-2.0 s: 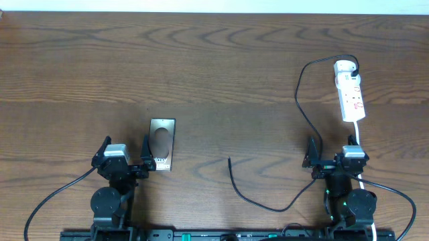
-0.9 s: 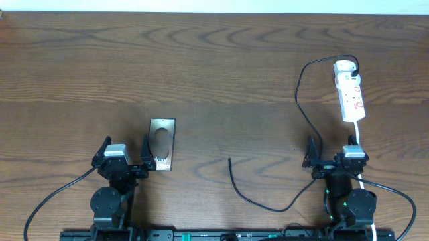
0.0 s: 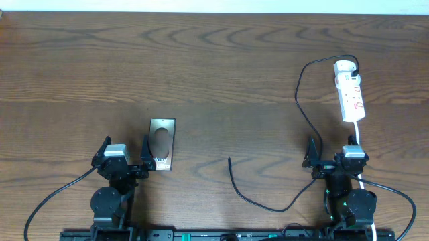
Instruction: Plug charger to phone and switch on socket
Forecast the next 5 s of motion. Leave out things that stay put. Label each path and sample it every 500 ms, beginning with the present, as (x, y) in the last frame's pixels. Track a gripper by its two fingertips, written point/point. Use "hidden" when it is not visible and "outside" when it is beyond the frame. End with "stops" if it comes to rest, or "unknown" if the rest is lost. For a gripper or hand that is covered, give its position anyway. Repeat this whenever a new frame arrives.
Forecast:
robot's left gripper: (113, 139)/(147, 138) (113, 139)/(147, 138) (113, 139)/(147, 138) (113, 139)/(147, 138) (102, 122)/(141, 122) (111, 82)/(148, 82) (137, 109)/(166, 107) (141, 119)/(171, 118) (149, 124)/(179, 126) (148, 133)/(177, 134) (149, 136)/(178, 137)

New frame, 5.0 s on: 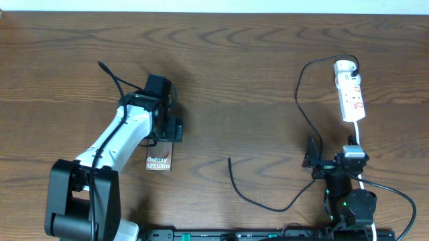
robot's left gripper: (149, 136)/(178, 137) (149, 144)/(177, 145) (150, 142)/(178, 143) (150, 144)/(178, 145) stops

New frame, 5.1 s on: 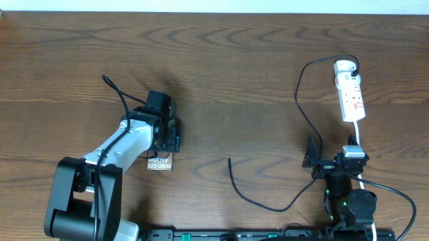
Galaxy smartphone: (162, 145) (162, 145) (162, 145) (162, 144) (162, 135) (163, 108) (164, 87) (165, 84) (165, 84) (157, 113) (144, 139)
robot's left gripper: (153, 145)/(176, 146) (154, 144)/(175, 146) (154, 145)/(175, 146) (154, 145)/(175, 146) (156, 131)/(178, 132) (168, 110)/(189, 105) (164, 92)/(160, 69) (170, 96)/(158, 68) (170, 96)/(158, 68) (159, 123)/(152, 97) (140, 152)/(141, 127)

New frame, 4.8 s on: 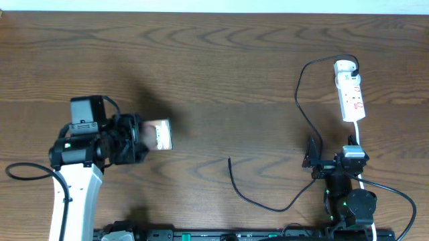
Galaxy smartphone: (145, 136) (141, 143) (141, 143) (141, 143) (141, 143) (141, 143) (143, 142) (147, 142) (151, 143) (159, 142) (164, 141)
robot's left gripper: (145, 149)/(143, 123) (137, 153)/(140, 127) (137, 154)/(139, 128) (137, 154)/(139, 128) (136, 154)/(139, 128) (136, 154)/(139, 128) (137, 154)/(138, 129) (144, 155)/(142, 129) (151, 155)/(149, 130) (158, 155)/(157, 129) (163, 153)/(163, 127)
robot's right gripper: (311, 137)/(347, 137) (311, 137)/(347, 137) (311, 137)/(347, 137) (308, 134)/(343, 132) (267, 112)/(286, 99) (236, 122)/(235, 117) (196, 133)/(205, 126) (182, 136)/(193, 127) (167, 148)/(180, 138) (164, 149)/(175, 140) (165, 147)/(174, 141)

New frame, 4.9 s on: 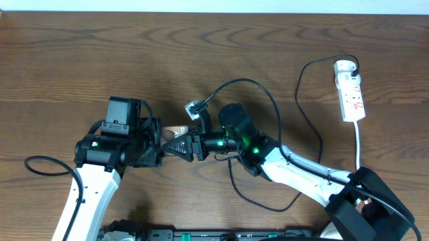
Galaxy smartphone: (164, 141) (167, 142) (170, 142) (170, 142) (170, 142) (171, 142) (172, 143) (173, 143) (173, 142) (175, 140) (176, 136)
robot's left gripper: (162, 153)/(162, 127) (166, 154)/(166, 128) (167, 154)/(167, 128) (167, 154)/(167, 128) (168, 154)/(168, 128) (170, 155)/(170, 129) (170, 155)/(170, 128) (169, 154)/(170, 128) (168, 138)/(168, 135) (168, 151)/(169, 123) (172, 146)/(174, 114)
robot's right gripper: (165, 147)/(174, 141) (167, 147)/(175, 142) (168, 145)/(174, 141) (168, 143)/(174, 140) (168, 143)/(174, 140) (167, 145)/(172, 141) (168, 143)/(171, 141) (169, 142)/(171, 141) (171, 146)/(171, 146) (171, 146)/(171, 146) (181, 132)/(181, 132)

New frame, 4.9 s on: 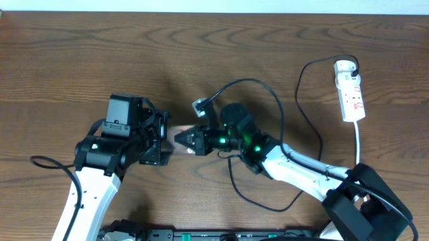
Galaxy smartphone: (176, 139) (179, 123) (182, 106) (186, 89) (180, 90) (178, 91) (176, 91) (176, 92) (175, 93) (160, 92) (127, 90)
robot's left gripper: (171, 150)/(172, 118) (170, 136)/(173, 104) (167, 115)/(174, 87) (169, 96)/(176, 69) (169, 92)/(175, 68) (166, 87)/(169, 71) (167, 80)/(167, 77) (167, 79)/(167, 77) (167, 81)/(167, 79) (149, 77)/(149, 76) (114, 79)/(114, 78)
robot's right gripper: (176, 139)/(176, 139) (204, 102)/(204, 102) (202, 86)/(202, 86) (191, 89)/(191, 89) (184, 91)/(184, 92) (184, 91)/(184, 91) (181, 93)/(181, 93) (181, 92)/(181, 93) (182, 83)/(178, 105) (185, 79)/(178, 104) (189, 79)/(185, 98)

